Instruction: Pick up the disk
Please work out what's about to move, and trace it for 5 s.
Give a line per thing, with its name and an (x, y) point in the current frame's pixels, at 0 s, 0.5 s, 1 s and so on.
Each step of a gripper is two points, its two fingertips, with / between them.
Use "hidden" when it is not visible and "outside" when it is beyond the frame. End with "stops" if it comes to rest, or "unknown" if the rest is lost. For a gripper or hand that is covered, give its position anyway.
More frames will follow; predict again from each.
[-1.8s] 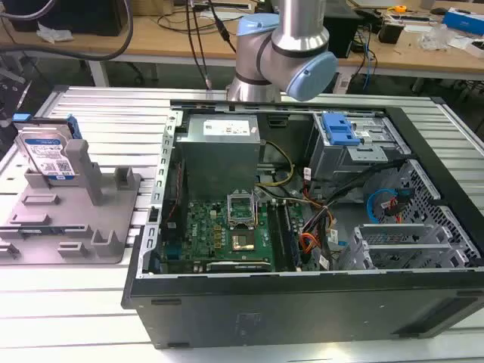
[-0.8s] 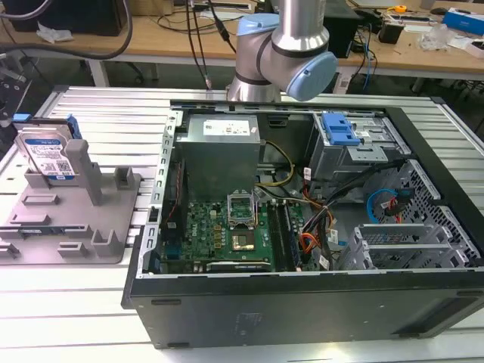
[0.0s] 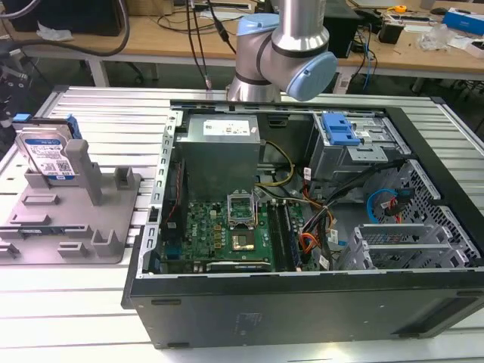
gripper: (5, 148)/(18, 134) (8, 147)/(18, 131) (12, 146)/(16, 128) (15, 145)/(15, 126) (19, 143)/(14, 123) (22, 141)/(14, 120) (24, 138)/(14, 118) (25, 137)/(14, 116) (24, 136)/(14, 115) (24, 135)/(15, 114) (26, 132)/(16, 112)

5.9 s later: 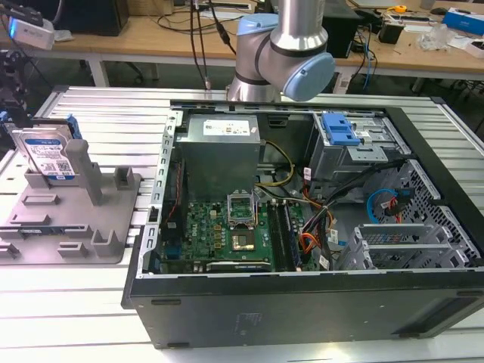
gripper: (28, 128)/(17, 108) (23, 131)/(28, 111) (16, 122)/(31, 104) (9, 107)/(29, 88) (4, 109)/(22, 90) (0, 111)/(17, 91) (0, 112)/(17, 92) (4, 118)/(21, 98) (8, 123)/(25, 103) (10, 125)/(26, 105) (12, 128)/(27, 107)

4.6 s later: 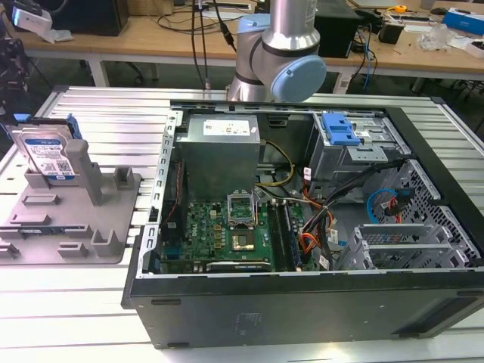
gripper: (11, 126)/(26, 105) (13, 128)/(27, 108) (16, 132)/(29, 111) (18, 135)/(31, 114) (20, 138)/(32, 116) (21, 140)/(33, 119) (23, 143)/(34, 121) (24, 143)/(33, 126) (26, 142)/(32, 131) stops

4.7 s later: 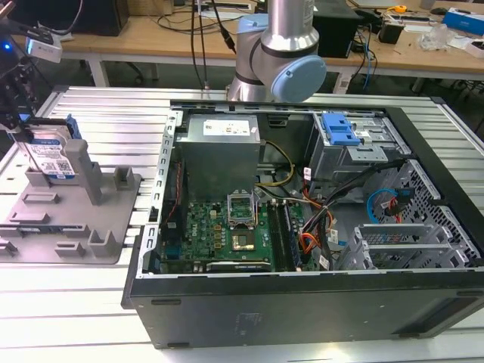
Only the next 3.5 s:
hard disk in blue caddy: (48, 149) (47, 147) (44, 140) (38, 124) (30, 105) (23, 87) (18, 73) (13, 59)
gripper: (26, 142)/(31, 134) (25, 140)/(30, 132) (20, 131)/(25, 123) (9, 112)/(14, 104) (3, 91)/(6, 82) (0, 70)/(0, 62) (0, 53)/(0, 45) (0, 36)/(0, 28)

